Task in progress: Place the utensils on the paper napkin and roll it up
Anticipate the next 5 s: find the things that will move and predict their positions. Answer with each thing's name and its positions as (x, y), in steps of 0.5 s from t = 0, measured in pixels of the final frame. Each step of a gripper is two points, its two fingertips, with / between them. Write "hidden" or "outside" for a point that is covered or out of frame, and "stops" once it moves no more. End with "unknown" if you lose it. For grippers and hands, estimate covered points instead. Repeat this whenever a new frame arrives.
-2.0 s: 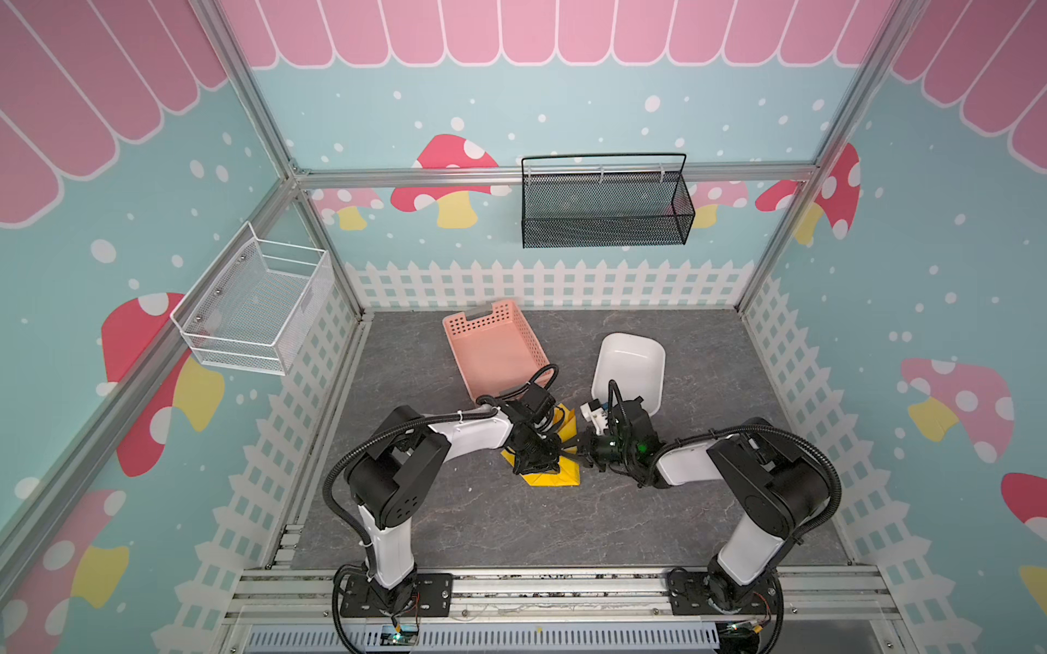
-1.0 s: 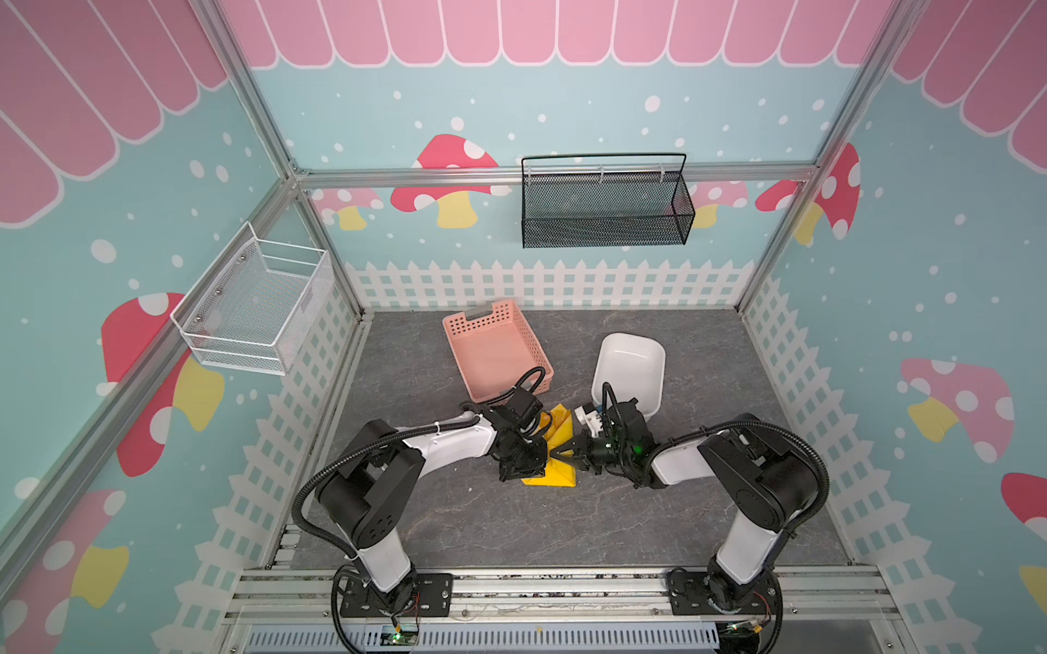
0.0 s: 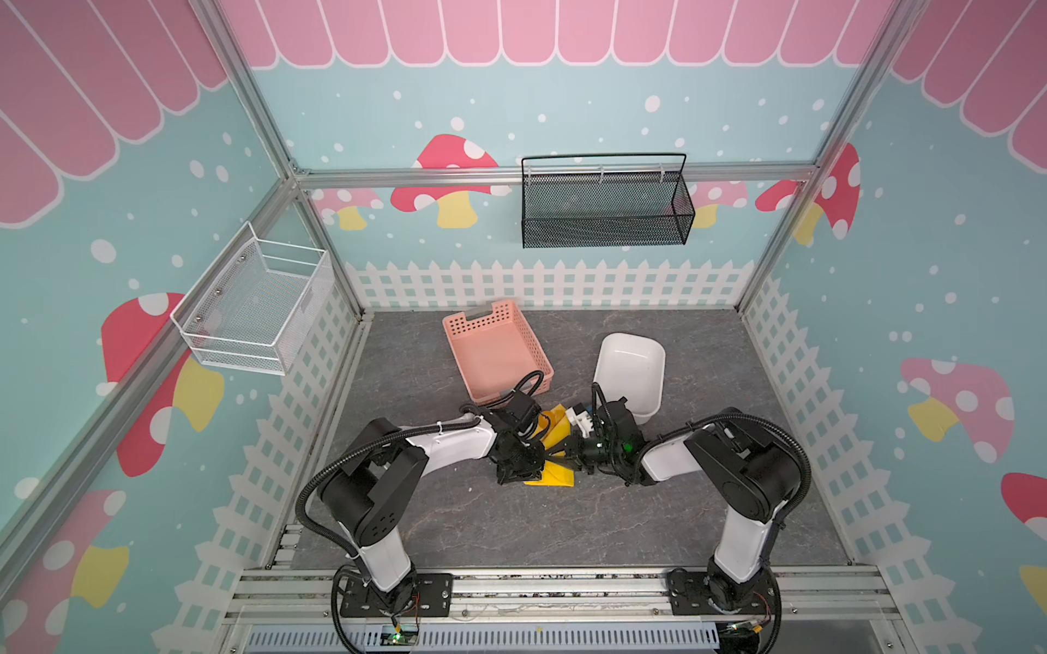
robot's left gripper: (539, 478)/(540, 478) (539, 478)/(540, 478) (539, 478)/(540, 478) (540, 478)/(540, 478) (531, 464)/(532, 464) (529, 463)/(530, 463) (530, 454)/(531, 454) (533, 460)/(533, 460) stops
robot's right gripper: (543, 456)/(543, 457) (540, 459)/(541, 459) (539, 462)/(540, 463) (538, 461)/(538, 462) (535, 459)/(539, 463) (534, 458)/(538, 462) (537, 461)/(537, 462) (537, 461)/(537, 462) (538, 459)/(538, 459) (560, 465)/(560, 465) (565, 477)/(566, 478)

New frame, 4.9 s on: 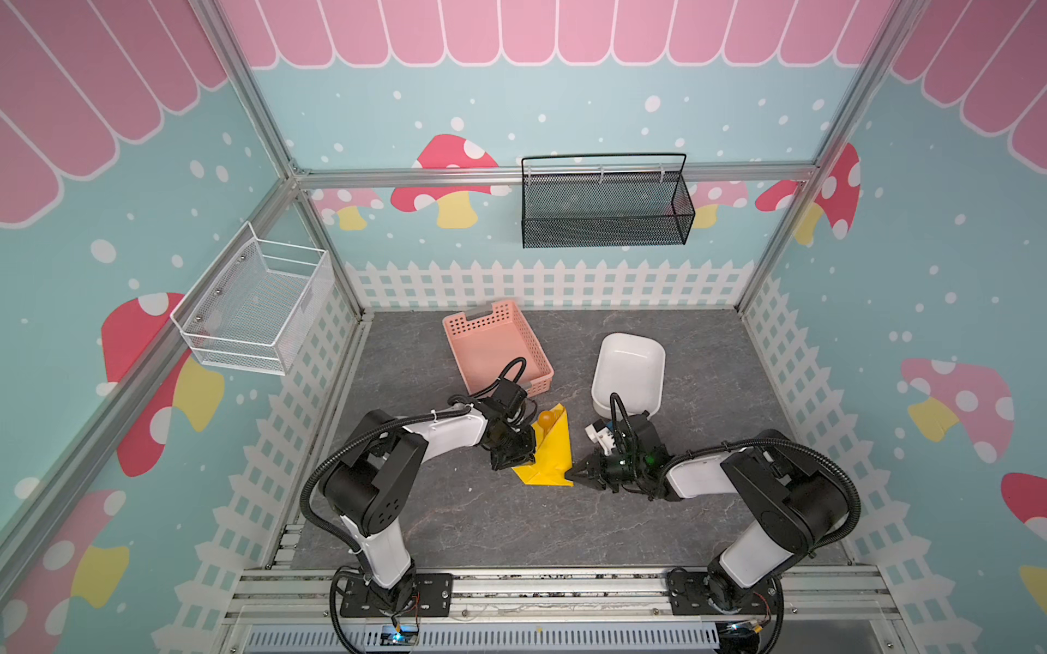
robot's right gripper: (565, 476)/(566, 477) (566, 482)/(566, 482) (565, 482)/(566, 483) (565, 488)/(566, 488) (563, 482)/(564, 483) (558, 483)/(559, 483) (555, 485)/(555, 485) (555, 485)/(555, 485) (555, 485)/(555, 485) (550, 467)/(550, 468) (553, 411)/(554, 411)

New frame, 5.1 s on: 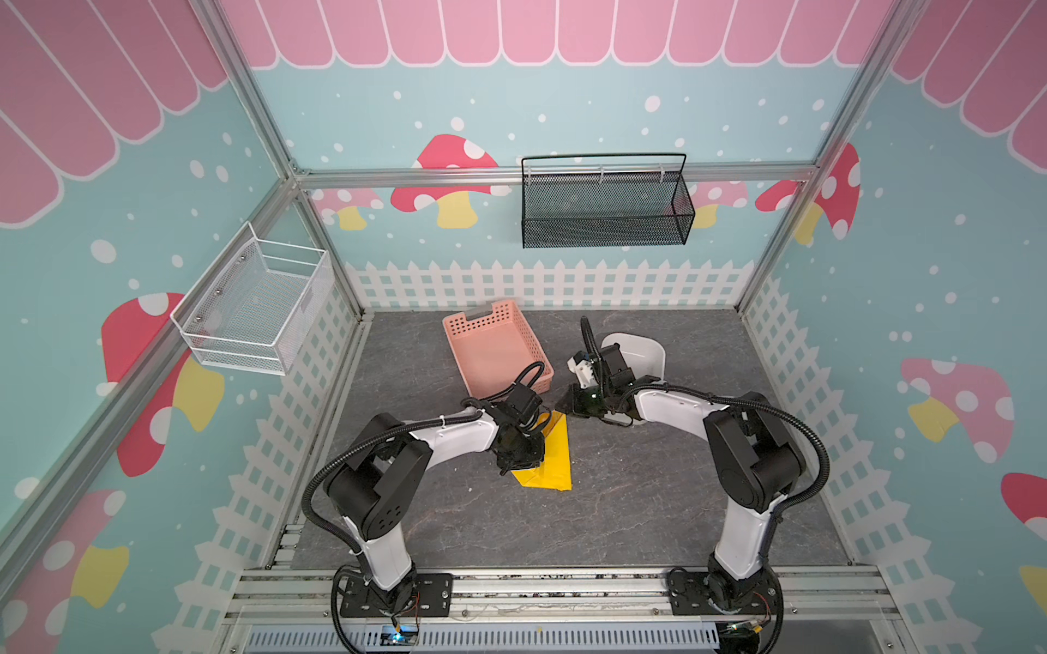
yellow paper napkin: (545, 453) (545, 453) (545, 453) (545, 453) (545, 453) (547, 457) (553, 471) stops
orange plastic spoon: (546, 438) (546, 438) (546, 438) (546, 438) (546, 438) (548, 442) (552, 455) stops
robot's left gripper: (537, 465)/(538, 465) (537, 465)/(538, 465) (537, 465)/(538, 465) (537, 465)/(538, 465) (537, 465)/(538, 465) (538, 466)/(539, 466) (545, 482)/(546, 482) stops
robot's right gripper: (556, 408)/(557, 408) (561, 412)/(561, 413) (572, 417)/(573, 417) (564, 410)/(566, 410) (562, 418)/(563, 418) (565, 416)/(566, 416) (572, 419)/(573, 419) (562, 464)/(563, 464) (554, 467)/(555, 467) (552, 477)/(553, 477) (550, 477)/(551, 477)

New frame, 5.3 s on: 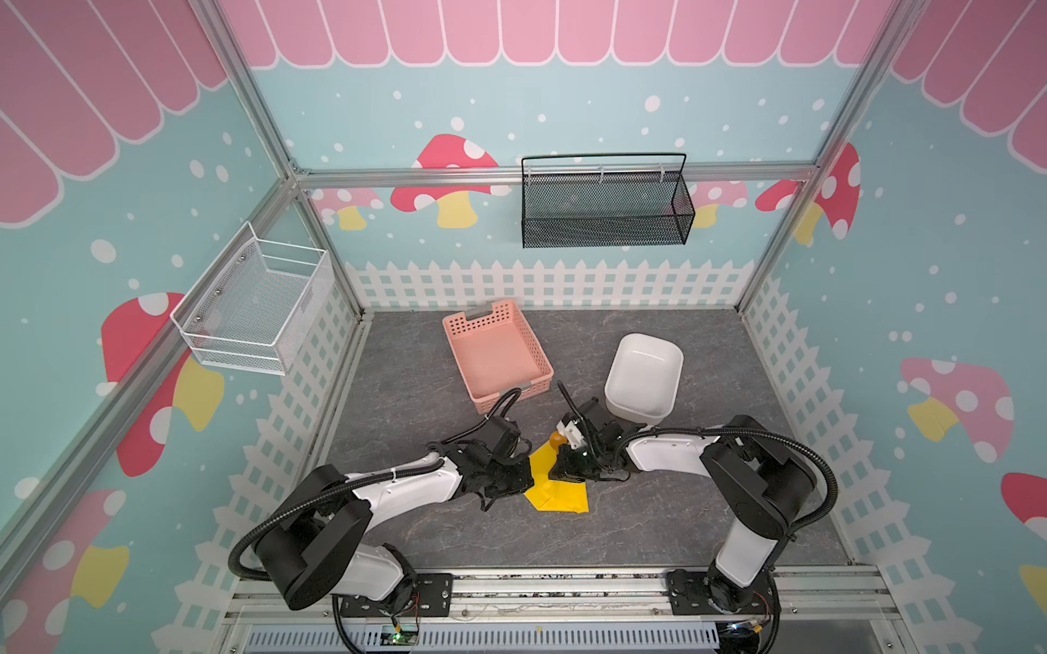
robot's left gripper: (531, 484)/(533, 483) (501, 488)/(511, 484) (506, 492)/(518, 485) (524, 486)/(536, 479) (522, 478)/(536, 471) (530, 469)/(542, 462) (527, 486)/(540, 479) (525, 487)/(537, 479) (521, 473)/(533, 468) (525, 472)/(526, 472) (543, 482)/(543, 482)

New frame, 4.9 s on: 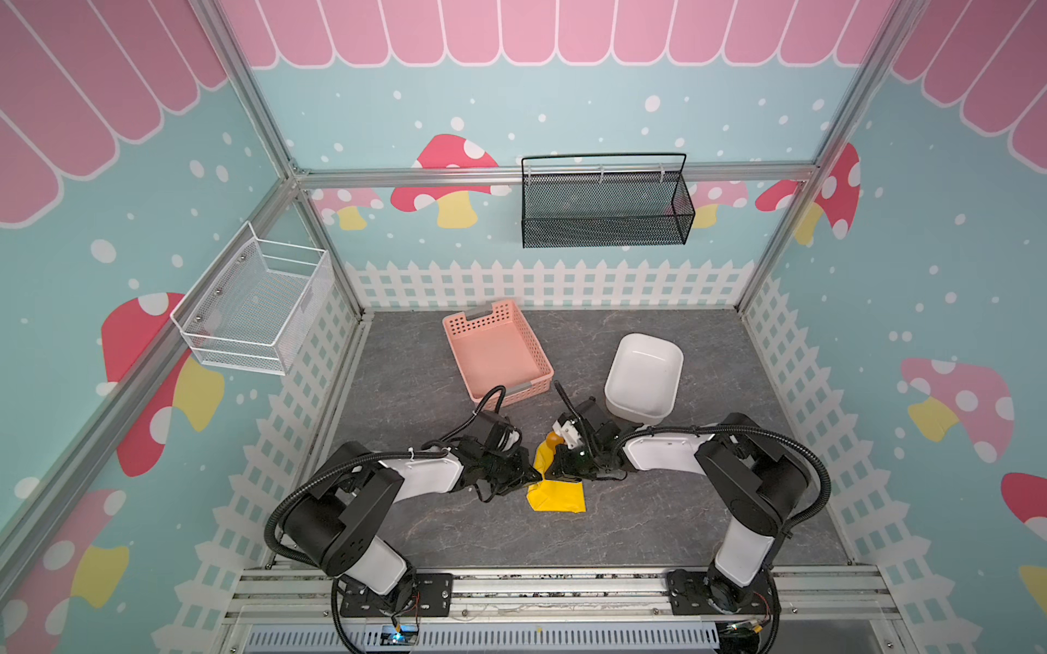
yellow paper napkin: (556, 476) (559, 475) (560, 473) (560, 472) (561, 471) (564, 471) (566, 471) (566, 471) (568, 471) (575, 470) (578, 469)
robot's left gripper: (541, 479)/(541, 479) (544, 483)/(545, 483) (545, 483)/(545, 483) (544, 483)/(545, 483) (552, 473)/(553, 472) (571, 467)/(572, 467) (571, 473)/(572, 472) (571, 473)/(572, 472) (580, 468)/(580, 467) (593, 461)/(593, 461) (597, 465)/(597, 464)
robot's right gripper: (546, 477)/(547, 477) (547, 477)/(547, 477) (559, 489)/(559, 489) (565, 503)/(565, 503) (564, 502)/(565, 503) (563, 503)/(564, 503) (569, 496)/(570, 497) (580, 508)/(581, 508) stops

